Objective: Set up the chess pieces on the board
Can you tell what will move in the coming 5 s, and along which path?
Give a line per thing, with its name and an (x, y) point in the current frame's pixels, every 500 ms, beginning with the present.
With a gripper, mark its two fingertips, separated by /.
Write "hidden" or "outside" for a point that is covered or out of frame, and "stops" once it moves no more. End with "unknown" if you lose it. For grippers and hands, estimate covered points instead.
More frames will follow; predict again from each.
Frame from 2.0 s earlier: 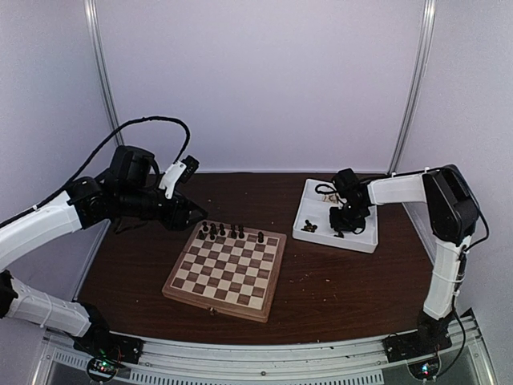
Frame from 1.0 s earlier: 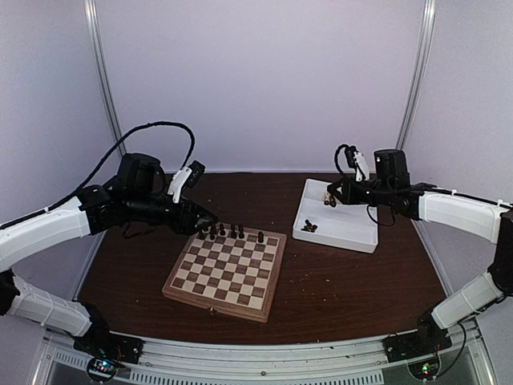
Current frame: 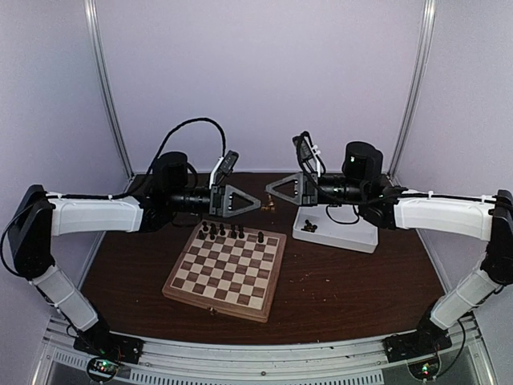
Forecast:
dark chess rook: (267, 208) (267, 207) (266, 206) (266, 207) (266, 217) (265, 240) (257, 258) hidden hidden hidden (263, 253)
dark chess bishop: (271, 203) (268, 201) (266, 200) (265, 199) (268, 199) (294, 200) (325, 199) (339, 198) (349, 197) (352, 199) (347, 202)
robot's left gripper: (257, 205)/(259, 204) (260, 202)/(259, 200) (261, 204)/(260, 203) (261, 205)/(261, 204) (261, 215)/(261, 215) (262, 235)/(264, 237) (254, 258)/(255, 261) (255, 258)/(256, 261) (262, 250)/(264, 253) (263, 246)/(268, 255) (257, 227)/(268, 242)
robot's right gripper: (267, 189)/(268, 189) (263, 188)/(264, 189) (262, 188)/(262, 188) (262, 188)/(262, 189) (263, 189)/(264, 189) (289, 185)/(291, 185) (320, 191)/(323, 191) (344, 186)/(347, 186) (348, 186)/(351, 187) (351, 189)/(354, 188) (349, 193)/(352, 192)

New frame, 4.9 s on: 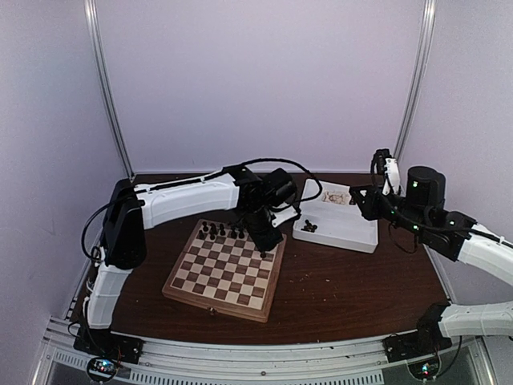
dark chess bishop: (353, 200) (324, 207) (301, 203) (293, 202) (292, 201) (289, 208) (282, 217) (278, 222) (278, 223) (277, 224) (277, 229)
robot's left gripper: (261, 235)/(271, 249) (255, 211)/(269, 226) (283, 208)/(292, 218) (293, 201)/(296, 206) (297, 208)/(299, 212) (295, 215)/(296, 217) (278, 230)/(280, 234) (278, 233)/(279, 237) (278, 234)/(279, 238) (278, 236)/(279, 239) (257, 235)/(264, 253)
robot's right gripper: (351, 190)/(354, 190) (319, 200)/(321, 199) (298, 191)/(299, 191) (291, 194)/(291, 193) (290, 194)/(290, 193) (289, 196)/(293, 193) (295, 205)/(301, 203) (282, 225)/(288, 222) (276, 224)/(281, 222) (275, 227)/(277, 226) (277, 222)/(279, 220)

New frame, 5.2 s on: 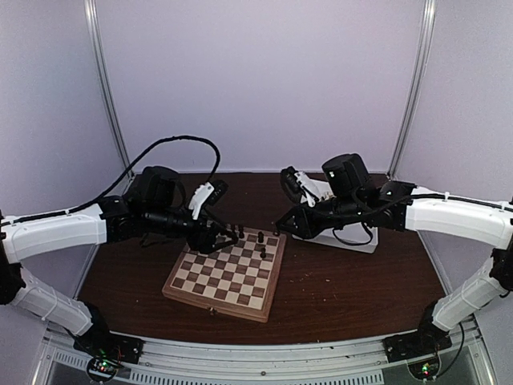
dark chess bishop: (277, 231) (255, 242) (241, 248) (238, 252) stops
robot's left gripper: (227, 228)/(237, 240) (192, 222)/(209, 231) (170, 220)/(196, 231) (167, 222)/(194, 234) (169, 229)/(195, 240) (193, 229)/(212, 238) (209, 237)/(225, 245) stops
robot's right gripper: (276, 226)/(279, 225) (253, 242)/(255, 240) (238, 244)/(241, 242) (234, 252)/(237, 250) (232, 251)/(240, 244) (250, 240)/(258, 234) (262, 253)/(270, 248) (261, 254)/(268, 249) (261, 252)/(266, 249) (262, 250)/(265, 249) (273, 242)/(276, 240)

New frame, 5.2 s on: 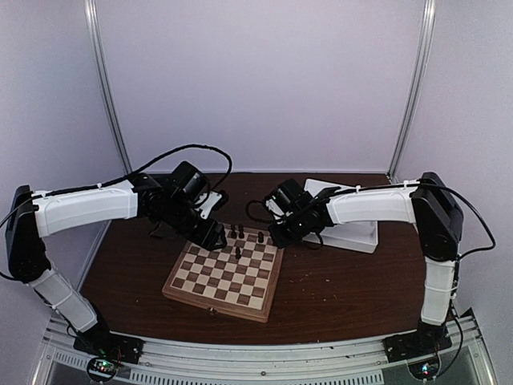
dark chess bishop: (238, 253) (238, 253) (238, 253) (238, 253) (238, 253) (238, 253) (239, 252) (241, 249) (248, 238) (251, 233) (252, 235)
robot's left gripper: (210, 238)/(226, 246) (210, 239)/(226, 246) (211, 240)/(226, 247) (221, 240)/(236, 249) (229, 246)/(241, 253) (234, 246)/(238, 249) (235, 249)/(240, 252) (238, 247)/(240, 248) (247, 234)/(249, 235) (250, 230)/(252, 231) (251, 233)/(253, 234)
robot's right gripper: (275, 239)/(278, 238) (273, 238)/(276, 236) (270, 238)/(275, 236) (272, 231)/(281, 227) (291, 221)/(301, 217) (293, 219)/(303, 215) (294, 219)/(303, 215) (295, 220)/(304, 216) (297, 220)/(306, 216) (305, 215)/(314, 211) (309, 214)/(319, 210)

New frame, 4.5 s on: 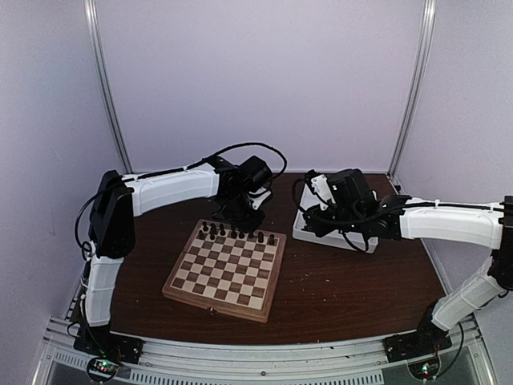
robot's left gripper: (250, 230)/(252, 231) (251, 233)/(253, 234) (252, 233)/(254, 235) (252, 232)/(255, 234) (250, 230)/(256, 234) (251, 219)/(257, 224) (242, 197)/(252, 203) (226, 198)/(240, 208) (211, 193)/(228, 203) (204, 189)/(221, 200) (201, 184)/(219, 197)
robot's right gripper: (304, 216)/(314, 212) (309, 214)/(318, 210) (310, 213)/(320, 209) (311, 213)/(320, 209) (311, 213)/(321, 209) (312, 213)/(321, 209) (316, 213)/(325, 210) (305, 217)/(313, 216) (306, 221)/(313, 220) (307, 224)/(313, 223) (312, 220)/(315, 219)

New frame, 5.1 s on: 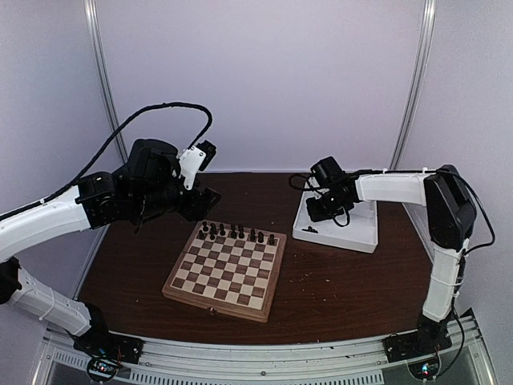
dark chess pawn: hidden hidden hidden (263, 220) (262, 220) (261, 221) (261, 223) (262, 226) (263, 229) (246, 245) (225, 263)
robot's left gripper: (200, 184)/(220, 197) (213, 194)/(232, 204) (224, 201)/(240, 202) (245, 218)/(257, 206) (261, 213)/(265, 200) (262, 219)/(265, 208) (263, 222)/(265, 215) (264, 225)/(264, 222) (264, 224)/(264, 222) (251, 240)/(253, 238) (223, 260)/(226, 260)
robot's right gripper: (313, 216)/(316, 215) (305, 209)/(308, 208) (279, 219)/(281, 217) (262, 221)/(264, 219) (261, 216)/(263, 214) (263, 222)/(264, 219) (260, 225)/(262, 222) (260, 229)/(262, 226) (258, 231)/(263, 224) (264, 233)/(275, 220) (279, 232)/(292, 222)

